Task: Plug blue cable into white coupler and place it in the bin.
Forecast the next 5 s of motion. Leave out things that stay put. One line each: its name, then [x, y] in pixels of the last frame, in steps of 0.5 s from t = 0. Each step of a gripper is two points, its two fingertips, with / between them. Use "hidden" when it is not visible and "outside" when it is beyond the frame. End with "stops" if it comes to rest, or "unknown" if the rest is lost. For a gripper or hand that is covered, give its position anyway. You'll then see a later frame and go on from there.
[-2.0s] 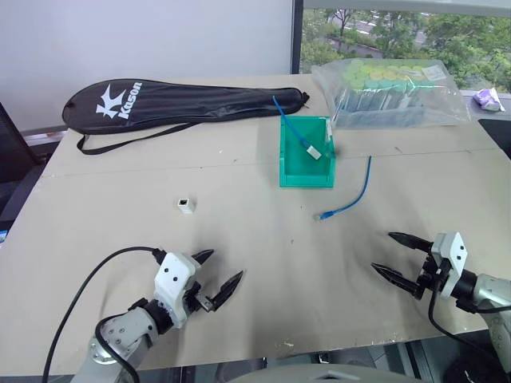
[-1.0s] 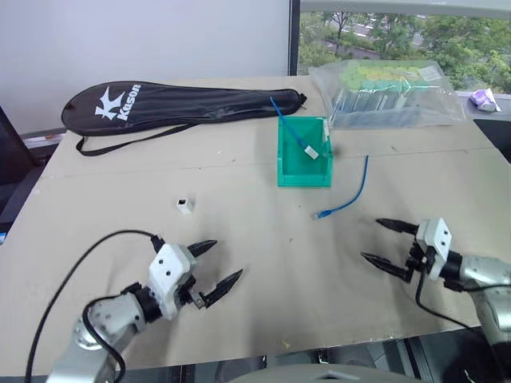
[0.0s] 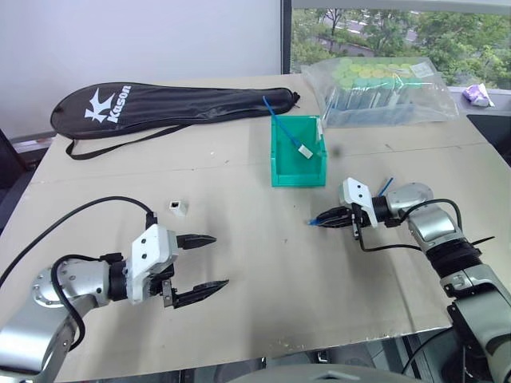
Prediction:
blue network cable: [357, 210] [318, 220] [320, 222] [322, 218] [327, 214] [343, 213] [356, 214] [355, 218] [349, 209] [348, 195] [345, 194]
left gripper: [216, 239]/[229, 280] [218, 235]/[231, 277] [245, 218]/[258, 252] [265, 220]/[272, 240] [283, 224]/[283, 229] [299, 231]/[300, 235] [303, 234]/[304, 237] [303, 234]/[306, 239] [257, 236]/[270, 246] [162, 229]/[190, 228] [175, 203]/[200, 202]
right gripper: [317, 218]/[315, 223] [276, 228]/[275, 235] [320, 227]/[313, 257] [342, 232]/[331, 265] [341, 229]/[328, 258] [320, 230]/[312, 246] [316, 219]/[313, 228] [319, 217]/[316, 221] [313, 210]/[310, 215] [310, 197]/[307, 203] [301, 198]/[299, 203]

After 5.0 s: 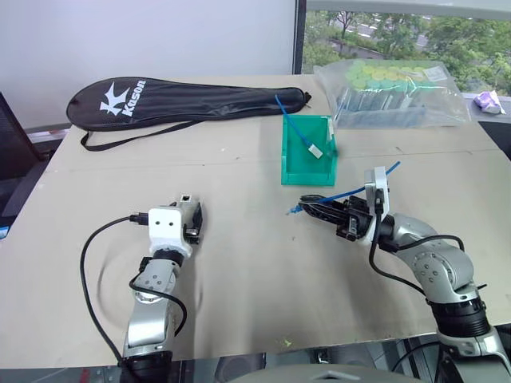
blue network cable: [345, 194] [347, 196] [345, 191] [342, 189] [345, 185] [336, 177] [321, 172] [315, 174] [310, 177] [316, 150] [323, 122]
white coupler: [185, 206] [189, 202] [245, 216] [291, 227] [292, 227] [292, 227] [291, 228] [287, 231] [286, 235] [288, 205] [289, 175]
left gripper: [175, 203]/[200, 202] [183, 197]/[200, 195] [244, 211]/[255, 217] [295, 222]/[300, 235] [295, 222]/[301, 235] [295, 222]/[301, 235] [295, 222]/[301, 235] [292, 224]/[298, 237] [291, 222]/[299, 253] [266, 198]/[283, 223] [242, 173]/[267, 192]
right gripper: [301, 198]/[299, 203] [302, 199]/[299, 205] [297, 206]/[296, 212] [292, 214]/[291, 221] [295, 215]/[294, 223] [291, 216]/[290, 223] [287, 216]/[286, 223] [283, 219]/[283, 227] [282, 223]/[282, 231] [291, 178]/[287, 189] [299, 132]/[292, 147]

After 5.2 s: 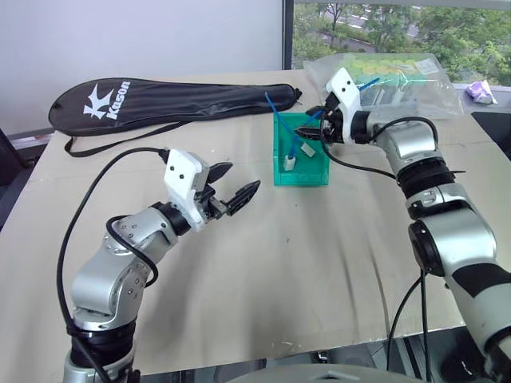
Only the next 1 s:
blue network cable: [326, 111] [327, 121] [330, 132]
left gripper: [232, 164]/[260, 180] [240, 164]/[267, 182] [244, 164]/[271, 183]
right gripper: [303, 114]/[294, 131] [324, 72]/[307, 89] [343, 29]/[327, 37]

